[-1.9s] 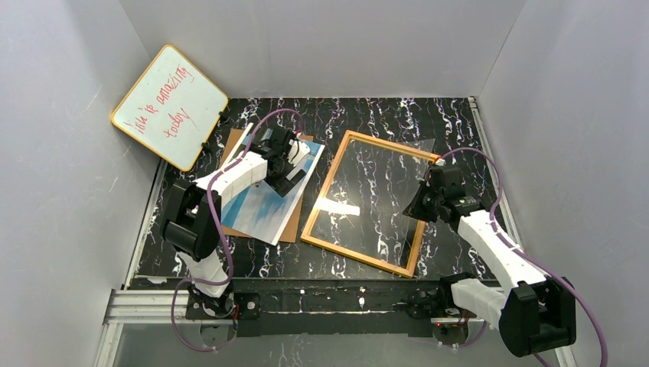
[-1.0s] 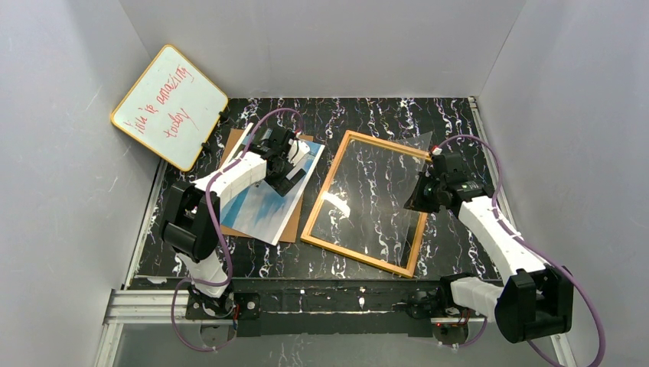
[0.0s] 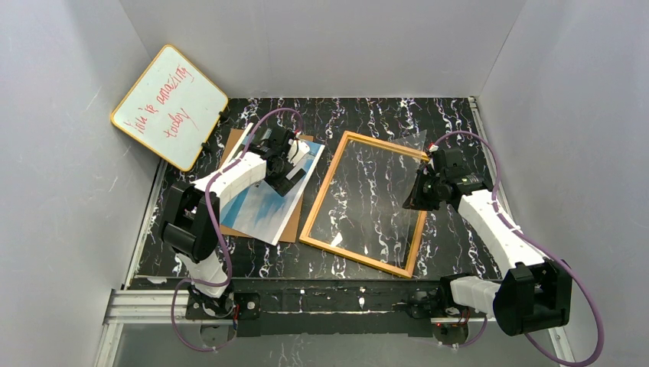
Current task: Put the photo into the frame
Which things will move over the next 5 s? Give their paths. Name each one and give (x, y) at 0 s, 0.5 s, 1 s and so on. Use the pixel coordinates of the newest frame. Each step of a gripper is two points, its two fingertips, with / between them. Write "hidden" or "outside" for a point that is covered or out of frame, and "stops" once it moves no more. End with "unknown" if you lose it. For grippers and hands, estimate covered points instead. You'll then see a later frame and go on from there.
robot's left gripper: (261, 171)/(281, 189) (261, 175)/(281, 193) (261, 175)/(281, 193) (261, 175)/(281, 193) (261, 175)/(281, 193) (261, 175)/(281, 193) (262, 175)/(282, 194) (270, 178)/(290, 197) (272, 180)/(291, 199) (278, 185)/(296, 204) (280, 185)/(298, 205)
robot's right gripper: (404, 205)/(404, 205) (400, 199)/(400, 199) (399, 198)/(402, 199) (392, 196)/(411, 202) (393, 198)/(416, 205) (392, 202)/(417, 210) (401, 190)/(426, 200) (405, 183)/(427, 196) (403, 186)/(423, 198) (402, 188)/(421, 200) (399, 187)/(417, 199)

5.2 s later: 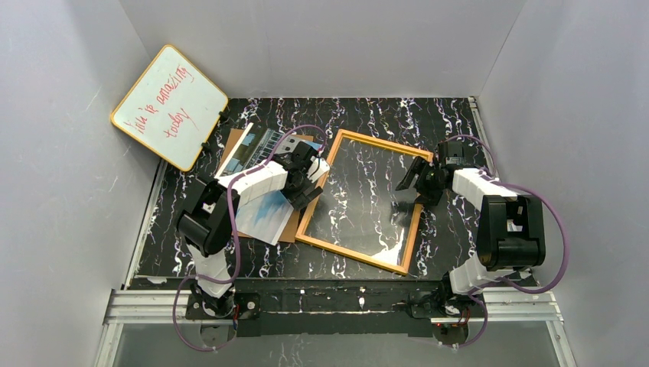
photo of building and sky: (263, 182) (263, 182) (263, 182) (263, 182) (262, 182) (261, 182) (258, 180) (255, 178) (254, 176) (284, 154) (357, 110)
robot's left gripper: (280, 185)/(298, 205) (282, 186)/(299, 205) (244, 146)/(268, 160) (207, 174)/(231, 186) (206, 179)/(230, 192) (207, 182)/(230, 196) (209, 181)/(230, 196) (208, 180)/(229, 196) (208, 180)/(229, 196) (207, 177)/(230, 192) (193, 151)/(221, 164)
robot's right gripper: (398, 188)/(416, 200) (397, 177)/(416, 190) (326, 152)/(346, 160) (285, 175)/(305, 182) (292, 174)/(313, 182) (292, 167)/(311, 177) (292, 163)/(307, 174) (285, 158)/(298, 167) (283, 160)/(291, 165) (289, 161)/(289, 161) (383, 103)/(383, 103)

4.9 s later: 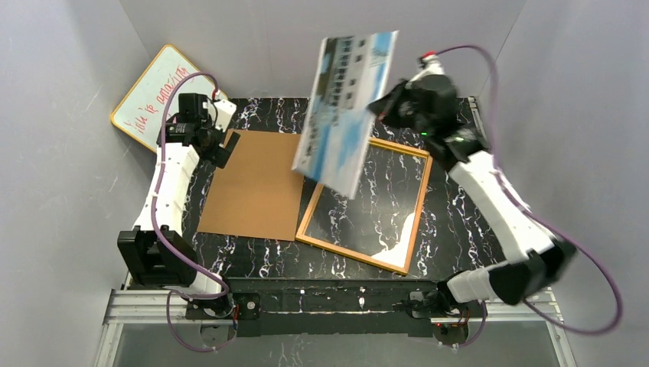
photo of building and sky: (345, 113) (410, 105) (384, 125) (383, 110) (458, 135) (426, 192) (384, 207) (370, 203) stops
robot's left gripper: (192, 147)/(220, 159) (194, 164)/(222, 176) (196, 168)/(224, 180) (196, 167)/(225, 179) (198, 168)/(226, 180) (198, 168)/(226, 180) (198, 172)/(227, 184) (198, 172)/(227, 184) (198, 172)/(227, 184) (199, 174)/(227, 186) (200, 177)/(228, 189)
robot's right gripper: (367, 106)/(367, 106) (417, 117)/(417, 117) (376, 163)/(376, 163) (409, 93)/(409, 93) (474, 115)/(474, 115) (411, 149)/(411, 149) (357, 170)/(357, 170) (345, 162)/(345, 162) (341, 167)/(341, 167) (343, 167)/(343, 167) (342, 172)/(344, 172)

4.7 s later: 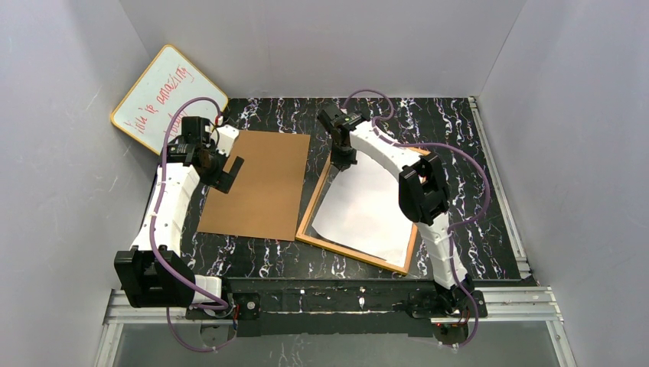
robot's left gripper: (199, 174)/(227, 186) (200, 178)/(228, 190) (201, 180)/(228, 192) (213, 180)/(239, 192) (250, 202)/(272, 217) (263, 202)/(284, 219) (255, 200)/(279, 216) (249, 200)/(273, 215) (255, 205)/(278, 220) (258, 207)/(280, 222) (260, 208)/(281, 224)
robot's right gripper: (342, 168)/(342, 168) (333, 172)/(352, 176) (323, 162)/(349, 168) (326, 181)/(350, 185) (349, 254)/(352, 255) (345, 253)/(348, 253) (325, 222)/(350, 220) (326, 213)/(348, 213) (338, 254)/(354, 253) (338, 264)/(353, 262) (337, 262)/(350, 261)

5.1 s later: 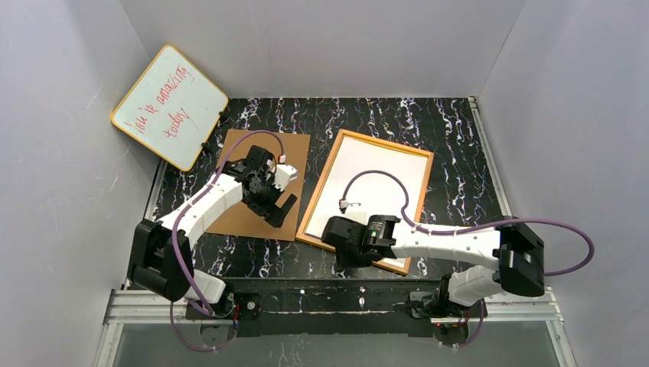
robot's left gripper: (261, 210)/(282, 225) (262, 209)/(284, 223) (272, 213)/(292, 229) (286, 214)/(303, 228) (293, 209)/(305, 219) (302, 212)/(306, 215) (305, 214)/(306, 215) stops
robot's right gripper: (339, 264)/(351, 264) (338, 264)/(351, 263) (342, 259)/(351, 259) (347, 253)/(354, 254) (348, 250)/(354, 251) (351, 250)/(356, 251) stops

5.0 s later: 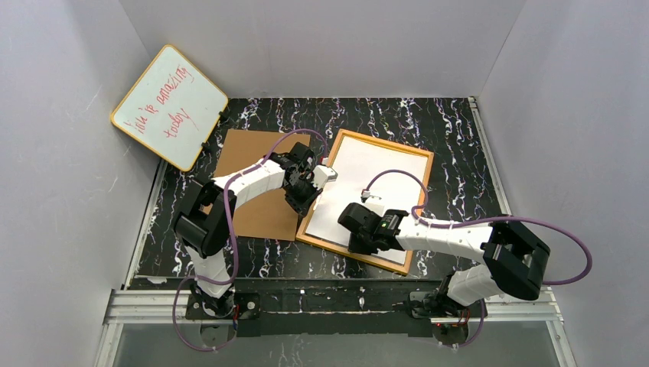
wooden picture frame: (369, 199) (366, 194) (358, 182) stops
clear glass pane: (369, 199) (366, 194) (358, 182) stops
photo of building and sky: (369, 199) (366, 193) (359, 182) stops
robot's right gripper: (354, 248)/(354, 248) (354, 243)/(354, 243) (356, 232)/(357, 233) (356, 232)/(357, 232) (353, 231)/(355, 231) (356, 224)/(362, 225) (353, 218)/(359, 218) (347, 230)/(349, 230) stops

